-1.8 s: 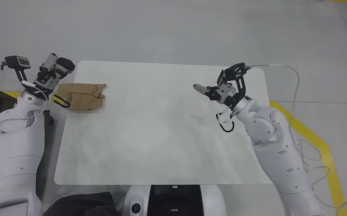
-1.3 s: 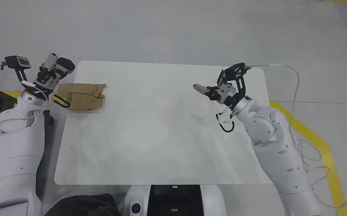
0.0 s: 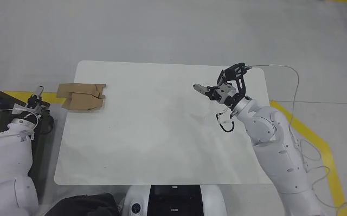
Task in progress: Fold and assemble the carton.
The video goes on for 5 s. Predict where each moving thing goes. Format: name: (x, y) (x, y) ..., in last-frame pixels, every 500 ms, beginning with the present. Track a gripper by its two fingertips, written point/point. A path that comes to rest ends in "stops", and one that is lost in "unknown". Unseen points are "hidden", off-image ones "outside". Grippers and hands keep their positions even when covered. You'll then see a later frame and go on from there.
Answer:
brown cardboard carton: (81, 96) (81, 96) (81, 96) (81, 95) (82, 94) (82, 93) (74, 90) (72, 88) (97, 91) (117, 93) (127, 93)
robot's left gripper: (44, 102)/(41, 86) (46, 102)/(43, 86) (47, 102)/(44, 86) (59, 101)/(55, 84) (60, 98)/(55, 80) (56, 85)/(55, 84) (48, 76)/(48, 76) (37, 66)/(37, 66) (75, 65)/(75, 64) (92, 71)/(92, 70) (104, 67)/(104, 67)

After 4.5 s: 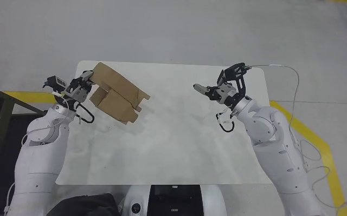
brown cardboard carton: (117, 93) (127, 93) (144, 85) (152, 81) (156, 79) (158, 78) (162, 81) (163, 81) (164, 79) (164, 79) (166, 83)
robot's left gripper: (92, 71)/(92, 70) (104, 67)/(104, 67) (128, 56)/(128, 56) (137, 52)/(137, 52) (139, 51)/(139, 51) (138, 51)/(138, 50) (145, 55)/(145, 54) stops
robot's right gripper: (194, 87)/(217, 75) (194, 87)/(217, 75) (194, 87)/(217, 75) (190, 97)/(201, 84) (185, 101)/(183, 96) (184, 103)/(179, 102) (186, 107)/(174, 104) (188, 104)/(177, 102) (184, 107)/(171, 106) (175, 102)/(170, 102) (173, 100)/(171, 100)

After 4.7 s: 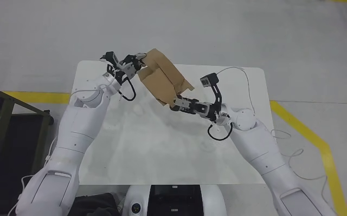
brown cardboard carton: (164, 79) (168, 85) (172, 91) (175, 97) (177, 102) (177, 102) (176, 104) (172, 104) (170, 105) (170, 104) (167, 104)
robot's left gripper: (146, 54)/(146, 54) (145, 53)/(145, 53) (136, 60)/(131, 47) (131, 71)/(121, 45) (140, 86)/(134, 61) (143, 90)/(137, 65) (150, 99)/(144, 74) (151, 102)/(143, 76) (151, 102)/(142, 76) (152, 104)/(142, 77) (152, 106)/(142, 77)
robot's right gripper: (176, 102)/(170, 102) (173, 98)/(172, 98) (175, 99)/(175, 99) (182, 108)/(181, 108) (187, 110)/(187, 110) (185, 112)/(185, 112) (191, 109)/(191, 109) (188, 108)/(188, 108) (184, 113)/(184, 113) (186, 107)/(186, 107) (185, 106)/(184, 106)

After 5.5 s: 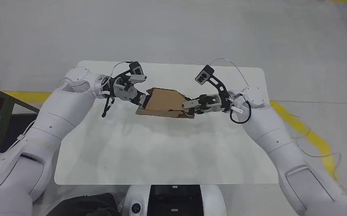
brown cardboard carton: (165, 103) (163, 101) (160, 100) (158, 100) (161, 101) (161, 101) (161, 102) (157, 100) (153, 97) (156, 101) (156, 107)
robot's left gripper: (155, 106)/(145, 77) (158, 100)/(154, 88) (158, 96)/(158, 96) (156, 98)/(156, 97) (160, 100)/(160, 100) (164, 103)/(164, 103) (165, 104)/(165, 104) (159, 98)/(159, 98) (153, 95)/(153, 95) (157, 101)/(157, 101) (158, 103)/(158, 103)
robot's right gripper: (182, 106)/(182, 107) (181, 105)/(181, 105) (181, 105)/(181, 105) (194, 95)/(179, 109) (200, 90)/(180, 108) (194, 89)/(173, 107) (186, 88)/(170, 104) (194, 89)/(173, 102) (197, 89)/(176, 103) (201, 82)/(179, 96) (199, 81)/(178, 95)

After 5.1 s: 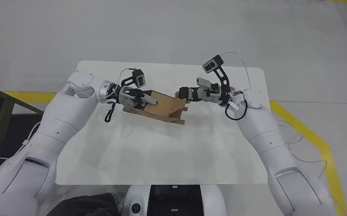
brown cardboard carton: (156, 107) (157, 112) (156, 109) (155, 102) (155, 98) (154, 95) (154, 92) (154, 88) (156, 87) (159, 88) (163, 89)
robot's left gripper: (158, 104)/(158, 104) (159, 106)/(159, 106) (158, 105)/(158, 104) (155, 99)/(155, 99) (156, 90)/(156, 90) (161, 85)/(161, 85) (156, 85)/(156, 84) (148, 80)/(148, 80) (154, 80)/(154, 80) (161, 84)/(161, 83) (164, 87)/(164, 86)
robot's right gripper: (200, 81)/(178, 95) (194, 87)/(174, 102) (199, 82)/(175, 99) (203, 82)/(179, 97) (196, 90)/(172, 105) (187, 97)/(165, 111) (192, 93)/(169, 106) (200, 92)/(187, 102) (190, 96)/(184, 107) (184, 98)/(177, 108) (181, 98)/(175, 107)

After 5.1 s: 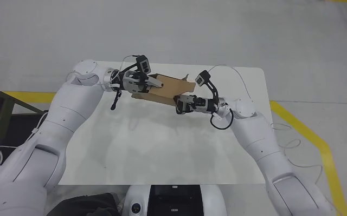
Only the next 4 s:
brown cardboard carton: (164, 90) (164, 89) (163, 89) (163, 89) (165, 89) (165, 89) (161, 86) (160, 78) (158, 87)
robot's left gripper: (164, 86)/(164, 86) (163, 84)/(163, 84) (165, 84)/(164, 83) (165, 83)/(165, 83) (166, 84)/(166, 84) (166, 85)/(166, 85) (161, 80)/(161, 79) (161, 70)/(161, 70) (159, 80)/(159, 80)
robot's right gripper: (180, 97)/(174, 107) (180, 99)/(174, 107) (177, 98)/(172, 105) (173, 98)/(170, 101) (172, 97)/(170, 100) (172, 96)/(171, 99) (188, 90)/(180, 97) (191, 106)/(170, 108) (201, 94)/(179, 95)

